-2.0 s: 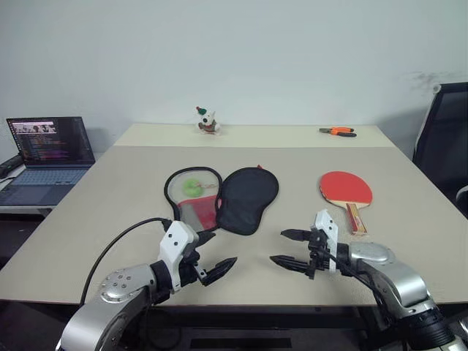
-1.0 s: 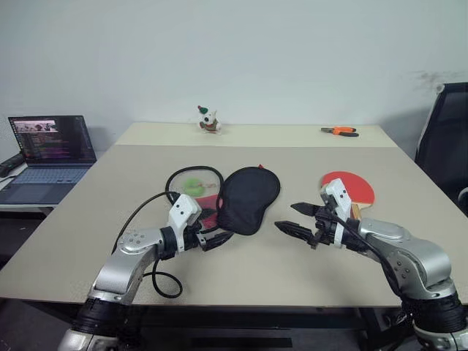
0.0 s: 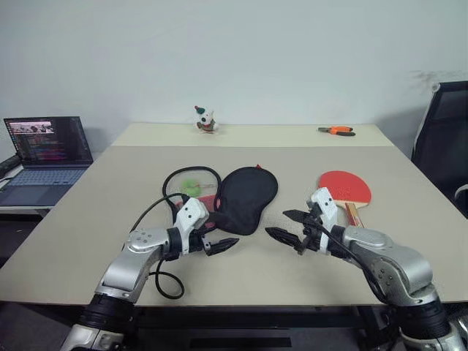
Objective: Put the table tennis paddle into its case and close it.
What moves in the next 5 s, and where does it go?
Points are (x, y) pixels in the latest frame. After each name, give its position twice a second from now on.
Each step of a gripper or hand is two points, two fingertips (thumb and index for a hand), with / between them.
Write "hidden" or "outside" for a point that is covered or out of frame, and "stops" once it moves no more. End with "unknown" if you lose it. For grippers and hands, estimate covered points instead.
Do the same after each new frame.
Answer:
red table tennis paddle: (347, 195) (347, 195) (347, 195) (347, 195) (347, 195) (347, 195) (347, 195) (347, 195) (347, 195) (346, 195) (338, 192)
red and black paddle case: (222, 200) (222, 200) (220, 200) (219, 200) (220, 199) (222, 197) (247, 197) (252, 201) (252, 201) (250, 201) (245, 201)
green ring zipper charm: (192, 188) (192, 188) (191, 188) (190, 188) (190, 188) (192, 187) (216, 184) (221, 185) (221, 185) (220, 185) (215, 186)
left gripper: (224, 214)/(239, 239) (175, 211)/(194, 230) (178, 212)/(195, 233) (183, 213)/(198, 236) (185, 213)/(200, 236) (188, 212)/(203, 235) (207, 214)/(220, 240) (211, 215)/(222, 241) (212, 217)/(224, 243) (217, 214)/(229, 241) (223, 209)/(234, 235)
right gripper: (282, 213)/(265, 229) (253, 214)/(241, 230) (252, 211)/(240, 223) (253, 209)/(241, 218) (253, 211)/(245, 216) (253, 214)/(251, 216) (279, 216)/(277, 218) (288, 219)/(286, 222) (321, 192)/(306, 205) (347, 184)/(330, 202) (345, 195)/(335, 210)

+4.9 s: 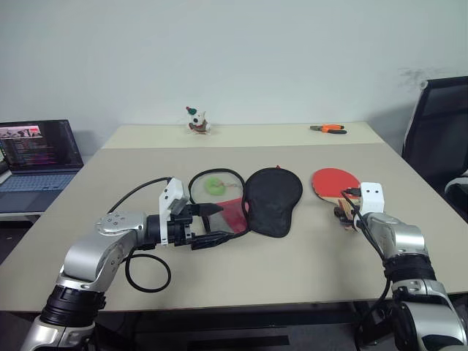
red table tennis paddle: (339, 192) (333, 191) (299, 167) (279, 182) (277, 188) (275, 193) (276, 193) stops
red and black paddle case: (246, 201) (244, 201) (244, 200) (248, 200) (248, 200) (248, 200) (248, 200) (253, 199) (263, 197) (272, 195) (276, 197)
left gripper: (224, 208)/(234, 235) (222, 211)/(232, 237) (219, 213)/(230, 238) (218, 213)/(229, 239) (217, 214)/(229, 239) (213, 213)/(225, 237) (195, 205)/(207, 220) (204, 196)/(211, 203) (227, 182)/(231, 187) (249, 167)/(250, 170) (247, 176)/(247, 178)
right gripper: (346, 192)/(335, 210) (341, 205)/(335, 208) (309, 189)/(302, 192) (288, 204)/(282, 207) (284, 202)/(276, 208) (277, 185)/(262, 201) (283, 195)/(267, 213) (297, 191)/(281, 210) (308, 189)/(292, 208) (320, 188)/(303, 207) (318, 183)/(299, 203)

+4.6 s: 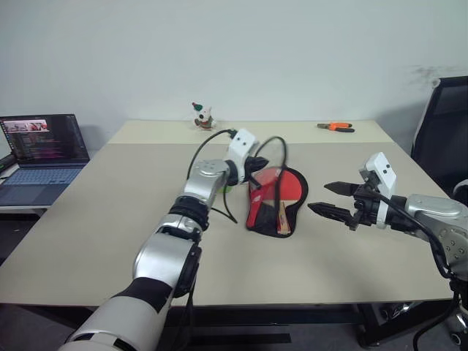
red table tennis paddle: (279, 193) (279, 193) (279, 193) (270, 193) (261, 195) (248, 205) (251, 225) (258, 235) stops
red and black paddle case: (275, 195) (276, 197) (278, 199) (269, 199) (260, 201) (248, 212) (251, 235) (258, 245) stops
green ring zipper charm: (222, 184) (222, 184) (222, 184) (214, 185) (208, 186) (207, 188) (211, 197) (213, 203) stops
left gripper: (268, 160)/(268, 162) (242, 180)/(242, 182) (216, 200)/(216, 202) (215, 198)/(215, 200) (212, 202)/(212, 204) (210, 226)/(210, 228) (221, 246)/(221, 249) (223, 248)/(223, 250) (223, 249)/(223, 252) (221, 241)/(221, 244) (198, 209)/(215, 219)
right gripper: (324, 186)/(307, 205) (316, 183)/(297, 203) (309, 180)/(287, 201) (287, 196)/(277, 206) (270, 207)/(268, 210) (259, 220)/(257, 223) (266, 242)/(265, 245) (273, 252)/(273, 255) (276, 253)/(275, 256) (285, 225)/(271, 240) (267, 219)/(249, 234)

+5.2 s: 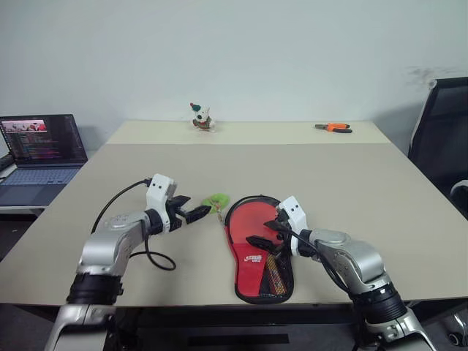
green ring zipper charm: (215, 203) (215, 202) (216, 202) (221, 199) (234, 187) (258, 187) (280, 189) (299, 196) hidden (287, 204) (289, 203)
white handheld controller: hidden hidden hidden hidden hidden hidden (29, 151) (24, 164) hidden hidden hidden
left gripper: (191, 197)/(211, 207) (208, 204)/(217, 209) (219, 207)/(220, 210) (220, 203)/(221, 206) (232, 191)/(233, 193) (255, 190)/(257, 192) (278, 190)/(279, 192) (295, 196)/(296, 198) (297, 197)/(299, 203) (286, 178)/(294, 189) (263, 187)/(271, 201)
right gripper: (263, 223)/(246, 238) (263, 224)/(244, 239) (258, 223)/(239, 238) (253, 223)/(234, 237) (254, 229)/(236, 242) (256, 242)/(238, 255) (258, 252)/(239, 266) (258, 252)/(239, 266) (255, 251)/(236, 266) (251, 242)/(233, 260) (278, 219)/(262, 241)
human hand: outside outside outside outside outside outside (33, 147)/(48, 147) (25, 163)/(46, 162) outside outside outside

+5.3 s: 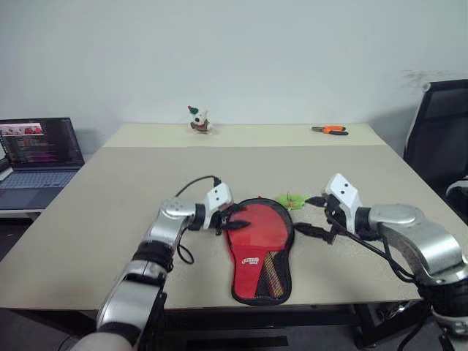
green ring zipper charm: (292, 201) (289, 201) (286, 201) (289, 202) (310, 218) (319, 258) (320, 283) (312, 282) (312, 282) (311, 281) (313, 286)
left gripper: (246, 208)/(251, 223) (250, 218)/(254, 234) (251, 221)/(255, 236) (255, 223)/(260, 237) (262, 221)/(268, 234) (265, 222)/(271, 235) (271, 223)/(276, 236) stops
right gripper: (305, 201)/(292, 225) (302, 195)/(295, 213) (289, 198)/(288, 209) (293, 204)/(293, 208) (316, 222)/(316, 225) (325, 268)/(325, 271) (341, 294)/(336, 317) (340, 289)/(322, 322) (324, 282)/(312, 316) (307, 274)/(301, 310) (311, 283)/(307, 307)

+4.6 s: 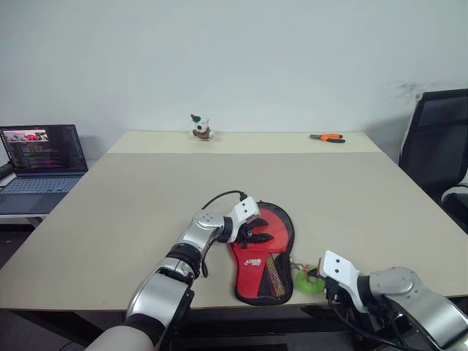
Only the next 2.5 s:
green ring zipper charm: (311, 280) (313, 288) (316, 295) (307, 313) (293, 331) (273, 344)
right gripper: (307, 273)/(301, 308) (312, 285)/(308, 307) (318, 296)/(316, 305) (312, 314)/(311, 319) (298, 330)/(297, 335) (279, 346)/(279, 350)

